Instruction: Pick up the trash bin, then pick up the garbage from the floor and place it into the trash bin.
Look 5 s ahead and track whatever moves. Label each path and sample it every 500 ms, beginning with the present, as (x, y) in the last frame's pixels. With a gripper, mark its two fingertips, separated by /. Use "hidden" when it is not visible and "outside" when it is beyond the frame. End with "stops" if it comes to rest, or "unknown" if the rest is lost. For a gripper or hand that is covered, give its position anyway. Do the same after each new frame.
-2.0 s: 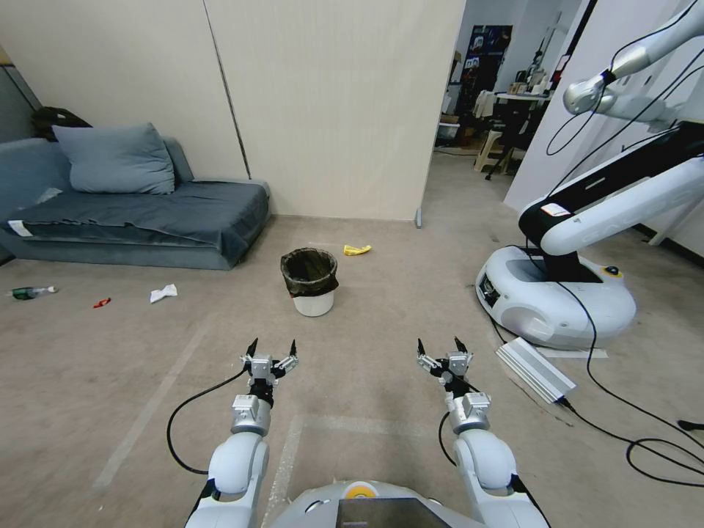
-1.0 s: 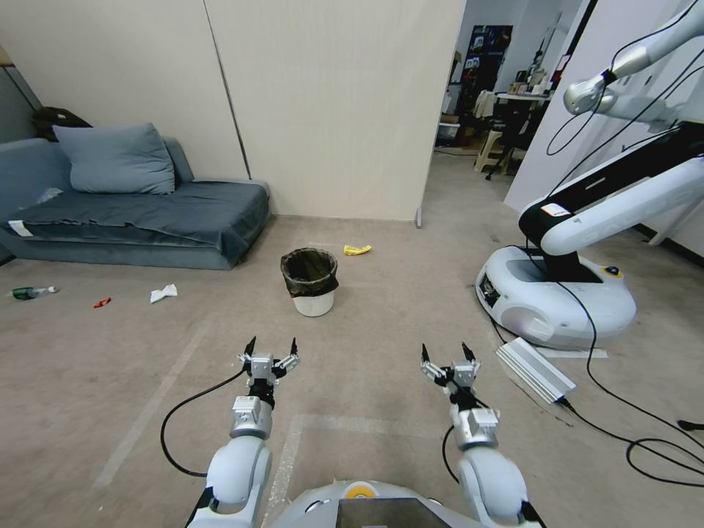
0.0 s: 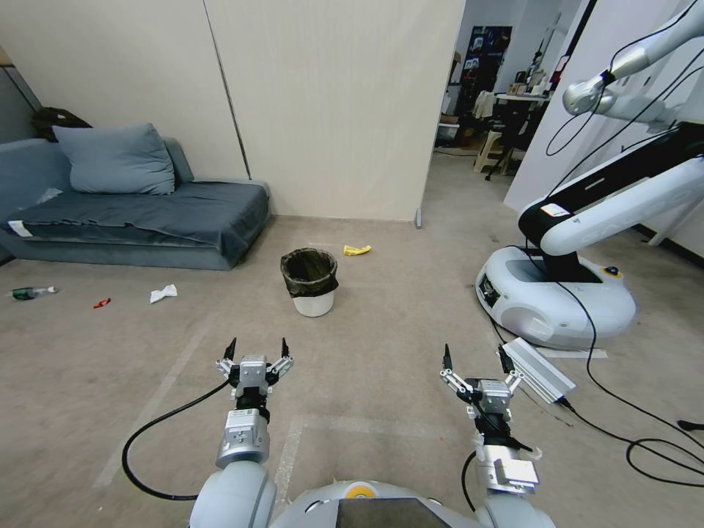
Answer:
white trash bin with black liner: (310, 282) (310, 283) (309, 291) (306, 310) (302, 333) (299, 353) (298, 361) (297, 368) (296, 374) stops
yellow wrapper: (356, 250) (357, 251) (358, 256) (359, 267) (360, 281) (361, 291) (361, 295) (362, 299) stops
robot's left gripper: (237, 341)/(284, 340) (239, 342)/(285, 342) (239, 342)/(285, 342) (240, 342)/(286, 342) (239, 341)/(285, 342) (239, 342)/(285, 343) (239, 342)/(285, 343) (238, 342)/(284, 343) (226, 345)/(272, 344) (220, 348)/(266, 345) (236, 366)/(276, 359)

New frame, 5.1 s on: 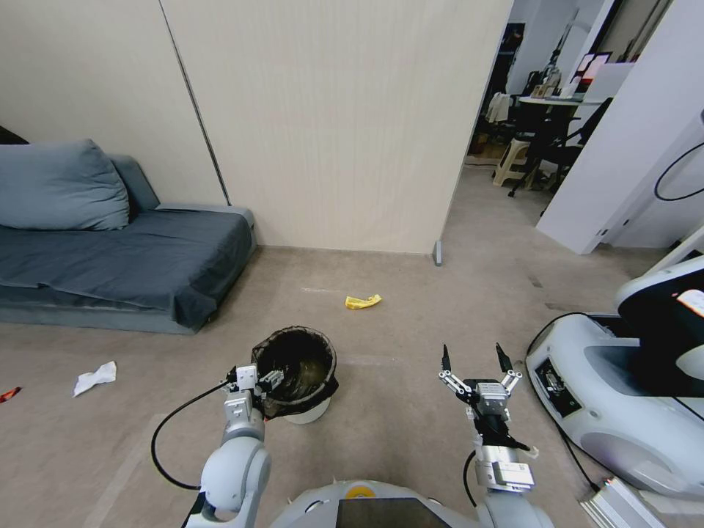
white trash bin with black liner: (296, 374) (296, 374) (296, 374) (298, 376) (306, 377) (308, 376) (298, 364) (285, 359) stops
robot's left gripper: (237, 369)/(276, 363) (242, 377)/(279, 370) (247, 385)/(281, 376) (263, 389)/(283, 383) (273, 387)/(276, 386) (272, 384)/(274, 383) (255, 357)/(255, 357) (240, 349)/(241, 349) stops

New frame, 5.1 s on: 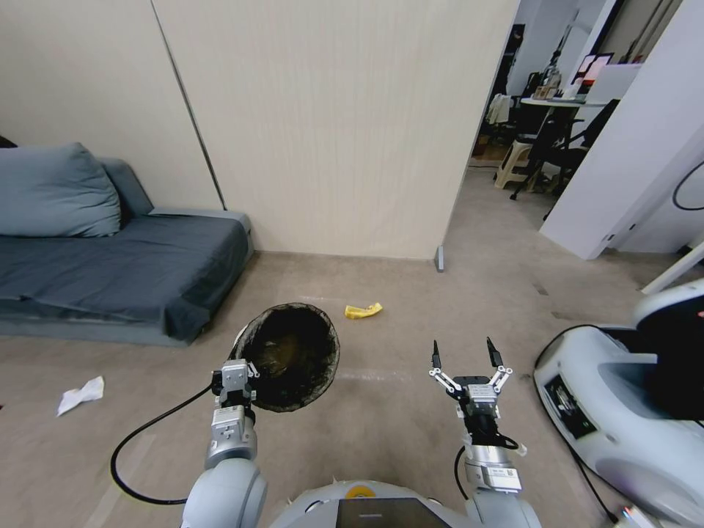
yellow wrapper: (363, 311) (366, 344) (370, 380) stops
robot's right gripper: (485, 340)/(434, 343) (487, 339)/(435, 343) (482, 339)/(431, 344) (480, 339)/(429, 345) (476, 324)/(427, 333) (434, 315)/(401, 338) (406, 334)/(386, 364) (396, 362)/(387, 394) (389, 369)/(380, 399) (378, 370)/(370, 399) (378, 373)/(371, 401)

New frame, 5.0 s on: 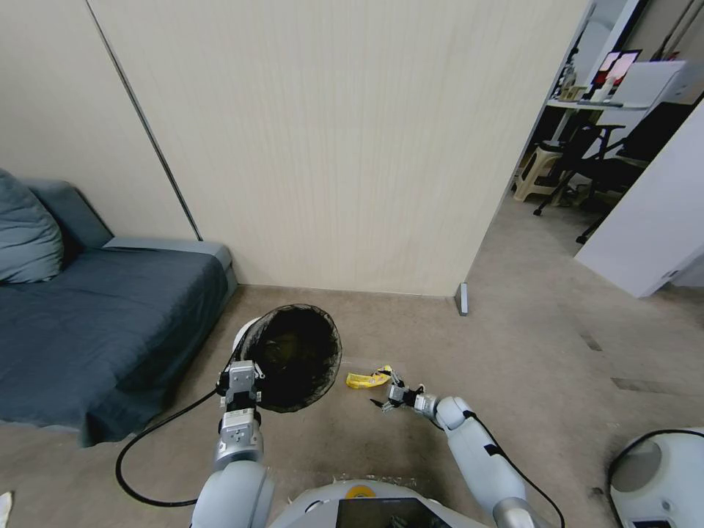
white trash bin with black liner: (286, 359) (286, 360) (286, 361) (285, 363) (286, 364) (286, 364) (286, 364) (285, 364) (290, 367) (295, 371) (299, 371)
yellow wrapper: (370, 380) (370, 380) (368, 377) (364, 370) (361, 365) (360, 363) (362, 349) (368, 325) (344, 315) (307, 317) (278, 355)
robot's left gripper: (245, 346)/(245, 346) (244, 347)/(244, 347) (243, 349)/(244, 349) (246, 352)/(246, 352) (245, 352)/(245, 352) (245, 351)/(245, 351) (245, 351)/(245, 351) (245, 352)/(245, 352) (249, 354)/(250, 354) (258, 357)/(258, 357) (259, 358)/(260, 357)
robot's right gripper: (378, 373)/(371, 401) (381, 369)/(372, 396) (383, 362)/(373, 386) (380, 357)/(371, 376) (376, 365)/(373, 372) (375, 369)/(375, 369) (375, 362)/(375, 362) (384, 338)/(384, 338) (387, 306)/(387, 306) (325, 351)/(325, 351) (305, 377)/(304, 378)

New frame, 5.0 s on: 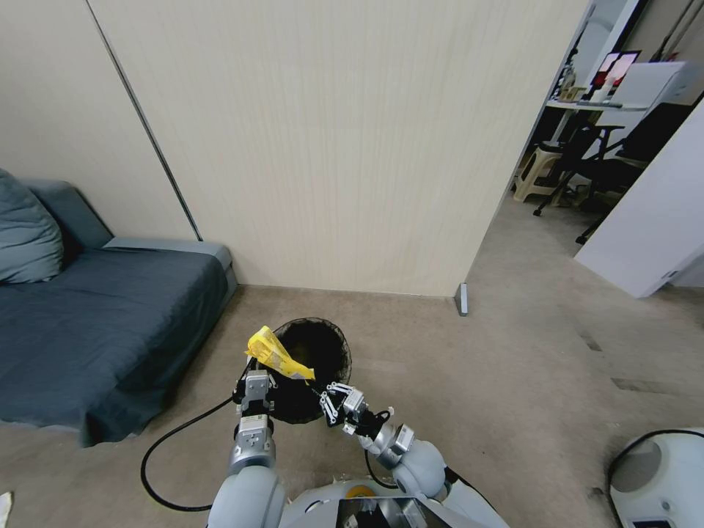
yellow wrapper: (278, 355) (289, 354) (294, 355) (291, 366) (292, 365) (293, 364) (304, 373) (308, 378) (308, 383) stops
robot's right gripper: (305, 377)/(304, 378) (315, 373)/(315, 374) (323, 368)/(318, 373) (332, 362)/(312, 384) (341, 357)/(312, 389) (346, 351)/(316, 378) (365, 348)/(334, 360) (373, 351)/(342, 360) (389, 343)/(355, 353) (462, 342)/(418, 345) (461, 354)/(418, 355)

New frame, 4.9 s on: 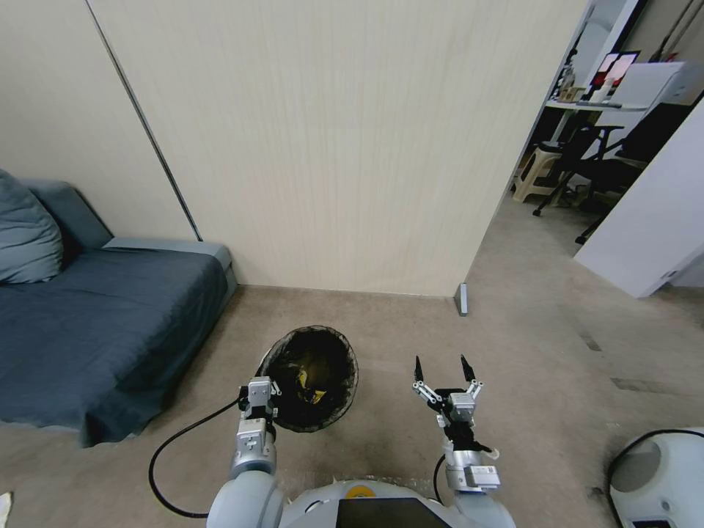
robot's right gripper: (460, 356)/(417, 358) (457, 350)/(414, 351) (455, 344)/(412, 346) (452, 341)/(409, 344) stops

